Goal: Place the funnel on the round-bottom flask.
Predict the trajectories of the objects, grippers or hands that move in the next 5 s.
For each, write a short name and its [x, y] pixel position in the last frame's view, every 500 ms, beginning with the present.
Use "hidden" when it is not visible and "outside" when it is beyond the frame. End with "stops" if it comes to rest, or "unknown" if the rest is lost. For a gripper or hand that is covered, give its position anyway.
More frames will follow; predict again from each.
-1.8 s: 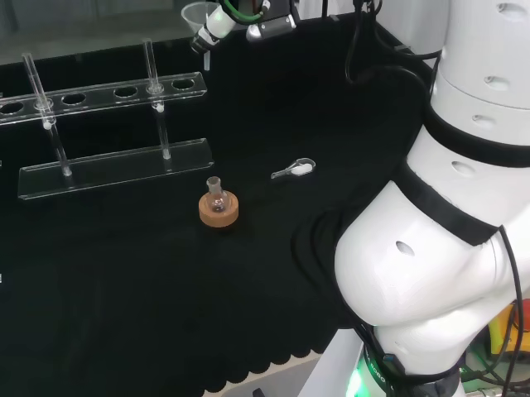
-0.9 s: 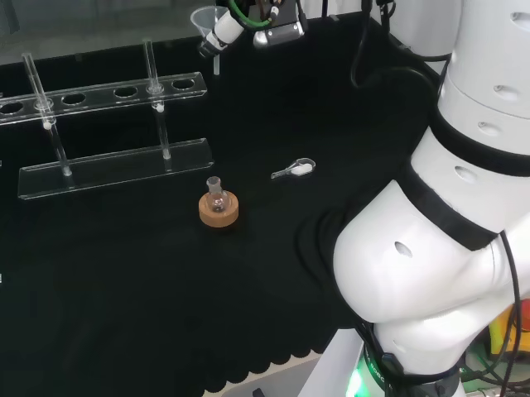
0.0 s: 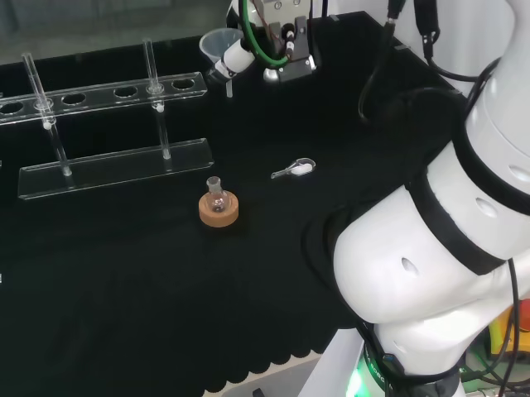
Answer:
translucent plastic funnel: [223, 55] [215, 69] [212, 85] [211, 100] [208, 115] [206, 126] [207, 130] [207, 134] stops
robot's hand: [234, 67] [226, 81] [222, 96] [222, 110] [217, 126] [215, 137] [214, 140] [217, 146] stops

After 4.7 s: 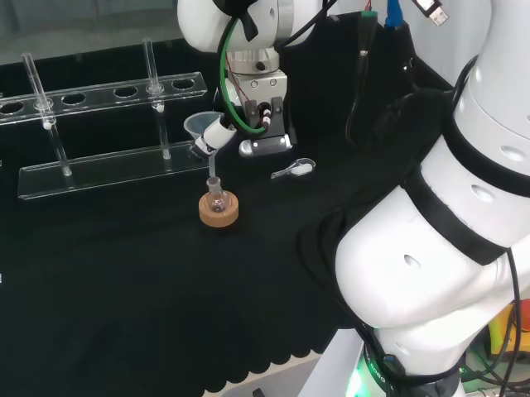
translucent plastic funnel: [207, 138] [206, 138] [205, 138] [205, 138] [207, 136] [208, 137] [209, 140] [210, 141] [210, 146] [211, 150] [215, 155]
robot's hand: [216, 148] [212, 147] [212, 149] [213, 146] [215, 144] [217, 149] [217, 150] [218, 149] [218, 157] [218, 159] [224, 165]

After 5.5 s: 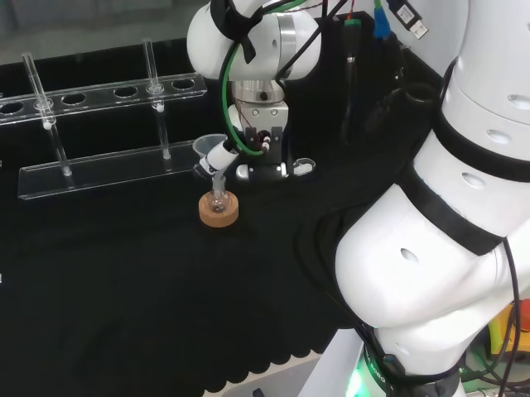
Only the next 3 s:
robot's hand: [221, 170] [220, 173] [216, 176] [216, 179] [212, 172] [199, 150] [198, 124]

